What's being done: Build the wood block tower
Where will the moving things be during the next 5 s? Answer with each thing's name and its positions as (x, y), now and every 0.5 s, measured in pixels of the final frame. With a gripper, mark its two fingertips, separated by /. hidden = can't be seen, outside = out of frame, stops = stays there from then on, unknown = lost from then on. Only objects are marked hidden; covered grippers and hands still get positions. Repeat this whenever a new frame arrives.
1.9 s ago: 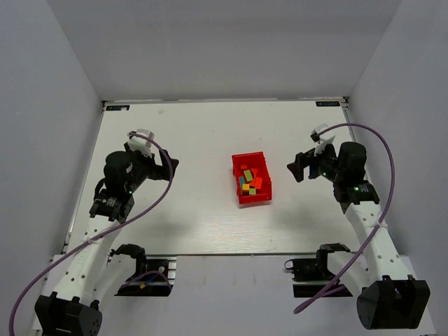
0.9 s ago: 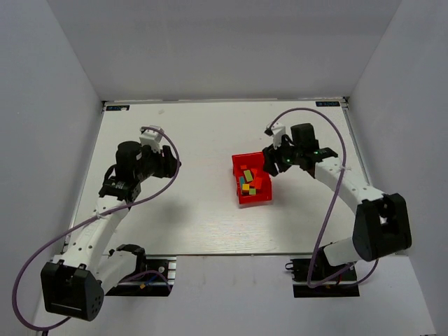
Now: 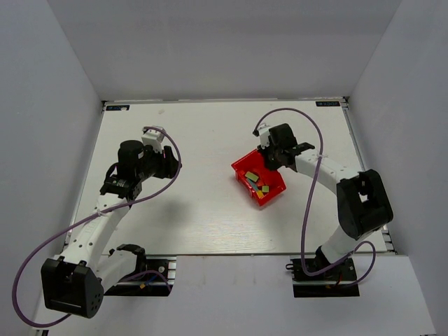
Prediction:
red plastic bin: (258, 177) (281, 151) (282, 143) (279, 141) (284, 137) (296, 128) (303, 141) (306, 145) stops
red rectangular block: (260, 184) hidden hidden (224, 179) (211, 183) stops
red arch block: (256, 181) hidden hidden (237, 168) (231, 169) stops
small red cube: (242, 173) hidden hidden hidden hidden (258, 151) stops
green rectangular block: (251, 176) hidden hidden hidden (241, 160) stops
small green cube: (265, 189) (287, 166) hidden hidden (225, 188) stops
yellow cube: (260, 194) hidden hidden hidden (240, 168) stops
long teal block: (253, 186) hidden hidden hidden hidden (258, 178) stops
robot's left gripper: (170, 161)/(181, 164) (171, 162)/(181, 164) (171, 162)/(181, 164) (171, 162)/(181, 164) (171, 163)/(182, 165) (171, 164)/(181, 166) (171, 164)/(181, 166) (172, 164)/(182, 167) (175, 166)/(185, 168) (190, 170)/(199, 173) (203, 175)/(214, 180)
robot's right gripper: (267, 165)/(268, 164) (287, 136)/(288, 135) (270, 138)/(269, 136) (269, 140)/(269, 139) (276, 132)/(276, 130) (310, 108)/(312, 108) (314, 133)/(316, 132) (315, 140)/(319, 140) (314, 137)/(331, 136) (295, 131)/(315, 122) (272, 148)/(275, 145)

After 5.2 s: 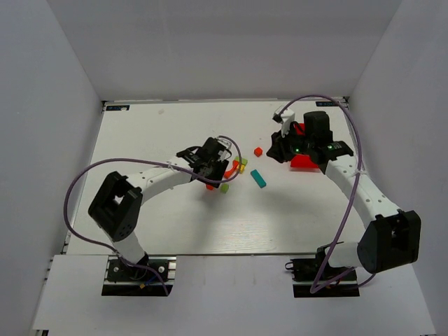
red rectangular block: (210, 183) (210, 183) (212, 179) (213, 164) (215, 159) (214, 159) (213, 160) (211, 160) hidden hidden hidden
robot's left gripper: (204, 177)/(216, 182) (205, 179)/(215, 183) (210, 175)/(215, 178) (213, 163)/(217, 167) (214, 155)/(216, 160) (213, 157)/(213, 162) (213, 156)/(213, 162) (213, 156)/(213, 161) (212, 156)/(213, 162) (212, 148)/(214, 166) (213, 127)/(218, 149)

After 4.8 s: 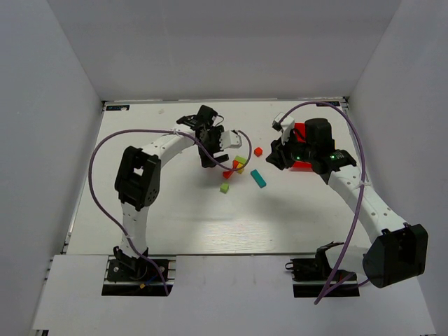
robot's left gripper: (212, 147)/(214, 165) (209, 124)/(215, 146) (213, 140)/(213, 140) (215, 156)/(215, 156) (216, 150)/(216, 150) (213, 147)/(213, 147) (213, 150)/(213, 150) (214, 153)/(214, 153) (216, 154)/(216, 154) (215, 153)/(215, 153) (213, 141)/(214, 142)

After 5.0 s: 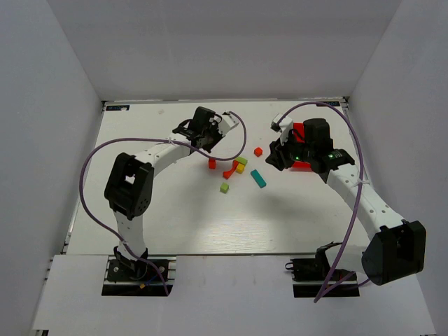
yellow cube: (240, 168) (240, 168) (240, 168) (240, 168) (240, 168) (240, 168) (240, 168) hidden hidden (249, 175) (252, 181)
robot's left gripper: (213, 142)/(214, 143) (212, 144)/(212, 144) (211, 150)/(211, 150) (213, 154)/(213, 154) (213, 155)/(213, 155) (212, 142)/(214, 145) (188, 141)/(208, 155) (161, 155)/(181, 162) (163, 156)/(183, 164) (165, 157)/(185, 164) (167, 158)/(186, 165)
robot's right gripper: (266, 160)/(272, 153) (266, 160)/(272, 153) (266, 159)/(272, 153) (266, 159)/(272, 152) (266, 159)/(272, 152) (265, 161)/(273, 151) (257, 178)/(257, 175) (237, 180)/(234, 172) (231, 175)/(228, 166) (230, 171)/(230, 170) (233, 169)/(233, 168)

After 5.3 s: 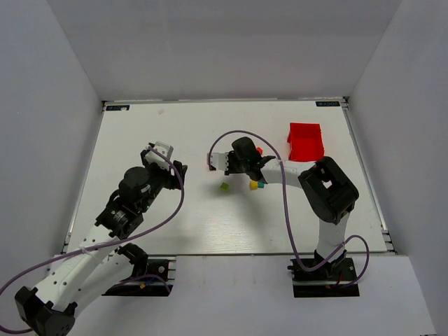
robot's right gripper: (233, 160)/(233, 160) (231, 159)/(231, 158) (226, 162)/(226, 162) (226, 165)/(226, 164) (225, 165)/(225, 164) stops

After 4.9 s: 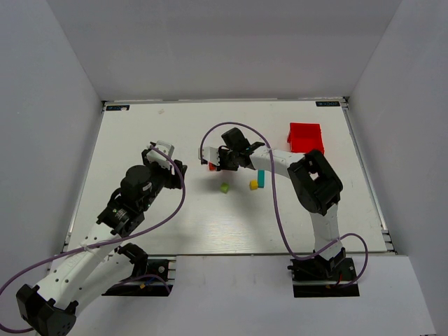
robot's right gripper: (222, 165)/(222, 165) (222, 165)/(222, 165) (222, 168)/(222, 162) (224, 171)/(224, 160) (239, 142)/(239, 142) (239, 153)/(239, 153) (239, 158)/(239, 158) (238, 161)/(238, 161) stops

